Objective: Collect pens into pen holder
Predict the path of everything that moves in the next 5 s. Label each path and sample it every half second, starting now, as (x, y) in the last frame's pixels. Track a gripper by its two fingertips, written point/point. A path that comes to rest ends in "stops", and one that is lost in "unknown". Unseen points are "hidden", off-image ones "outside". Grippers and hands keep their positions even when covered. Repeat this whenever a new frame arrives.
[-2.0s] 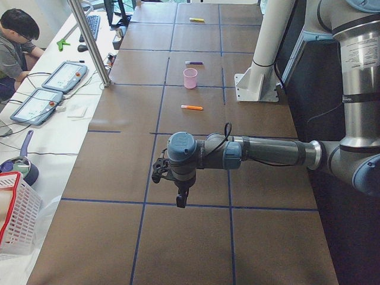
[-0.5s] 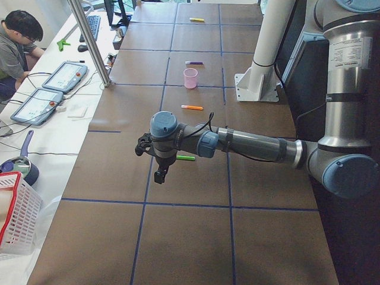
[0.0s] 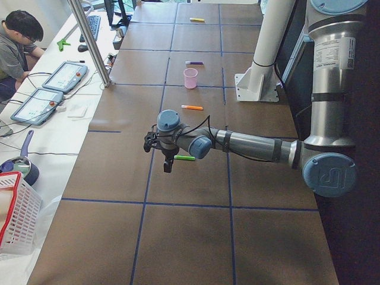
green pen: (183, 158) (183, 158) (183, 158) (183, 158) (183, 158) (182, 157) (181, 154) (176, 130) (175, 106) (178, 86) (182, 67)
robot's left gripper: (170, 170)/(174, 154) (175, 163)/(178, 149) (175, 161)/(179, 148) (177, 163)/(180, 149) (178, 164)/(181, 151) (178, 162)/(180, 156) (177, 156)/(178, 153) (169, 133)/(170, 131) (169, 98)/(170, 96) (176, 78)/(177, 76) (180, 68)/(180, 65)

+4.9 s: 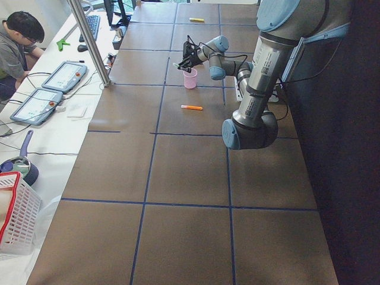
green pen: (182, 68) (183, 66) (185, 68) (189, 74) hidden hidden hidden hidden hidden hidden hidden
robot's left gripper: (179, 69)/(179, 66) (180, 65)/(180, 63) (180, 70)/(180, 68) (185, 74)/(185, 68) (190, 69)/(192, 57) (190, 71)/(192, 59) (189, 75)/(192, 64) (188, 85)/(192, 74) stops
robot's right gripper: (199, 1)/outside (198, 1)/outside (198, 1)/outside (199, 1)/outside (199, 1)/outside (199, 1)/outside (198, 1)/outside (197, 1)/outside (195, 3)/outside (194, 9)/(194, 5) (194, 15)/(194, 10)

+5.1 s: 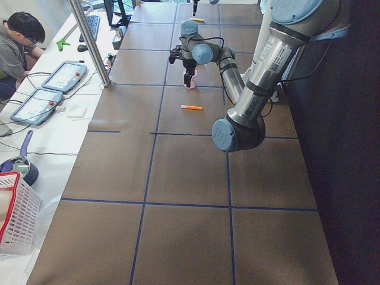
yellow pen: (197, 20) (197, 20) (197, 20) (197, 20) (197, 20) (195, 19) (188, 14) (180, 16) (172, 21) (170, 39) hidden
robot's left gripper: (189, 88)/(193, 77) (189, 88)/(193, 77) (189, 88)/(193, 77) (189, 88)/(193, 77) (189, 87)/(193, 76) (189, 87)/(193, 77) (189, 88)/(193, 77) (189, 88)/(193, 77) (189, 88)/(193, 77) (188, 88)/(192, 77) (184, 95)/(186, 83)
robot's right gripper: (194, 16)/(194, 11) (193, 19)/(193, 13) (192, 21)/(192, 15) (193, 21)/(193, 17) (194, 21)/(195, 19) (193, 20)/(193, 19) (185, 16)/(185, 15) (179, 14)/(179, 13) (169, 20)/(168, 20) (166, 38)/(165, 37) (167, 47)/(166, 46)

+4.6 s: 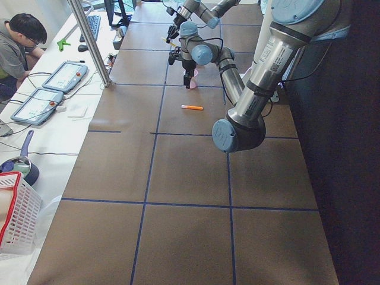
robot's left gripper: (188, 89)/(192, 78) (183, 97)/(184, 85) (183, 101)/(183, 89) (183, 101)/(183, 89) (183, 101)/(183, 89) (183, 101)/(183, 89) (183, 101)/(183, 89) (183, 100)/(183, 89) (187, 98)/(188, 87) (189, 102)/(190, 92) (186, 109)/(187, 100)
robot's right gripper: (166, 41)/(165, 40) (168, 48)/(167, 48) (179, 59)/(178, 58) (185, 63)/(185, 62) (184, 62)/(184, 61) (184, 65)/(184, 64) (185, 67)/(184, 65) (186, 67)/(184, 61) (182, 61)/(180, 56) (178, 48)/(178, 43) (181, 40)/(180, 35)

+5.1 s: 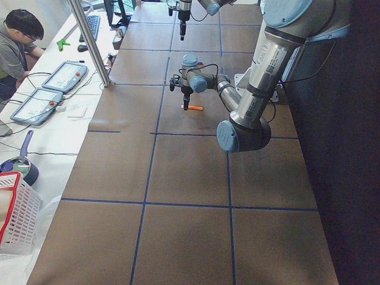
orange pen: (192, 107) (192, 107) (192, 107) (192, 107) (192, 107) (190, 102) (184, 84) (179, 67) (181, 65) (183, 68) (186, 71)
robot's left gripper: (186, 110)/(187, 101) (187, 111)/(188, 103) (188, 111)/(189, 104) (189, 112)/(190, 105) (189, 110)/(189, 108) (189, 106)/(189, 104) (183, 86)/(183, 84) (176, 68)/(177, 66) (178, 66)/(179, 64) (180, 68)/(181, 66) (182, 70)/(183, 68)

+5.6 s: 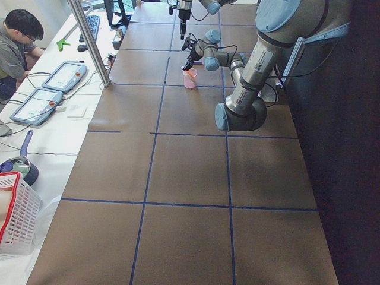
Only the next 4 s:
robot's left gripper: (184, 70)/(188, 61) (184, 69)/(188, 59) (182, 76)/(186, 66) (184, 89)/(186, 78) (185, 95)/(187, 84) stops
robot's right gripper: (181, 39)/(181, 34) (181, 39)/(181, 34) (182, 40)/(181, 34) (184, 47)/(185, 40) (190, 58)/(191, 51) (194, 63)/(194, 57) (194, 63)/(194, 60) stops

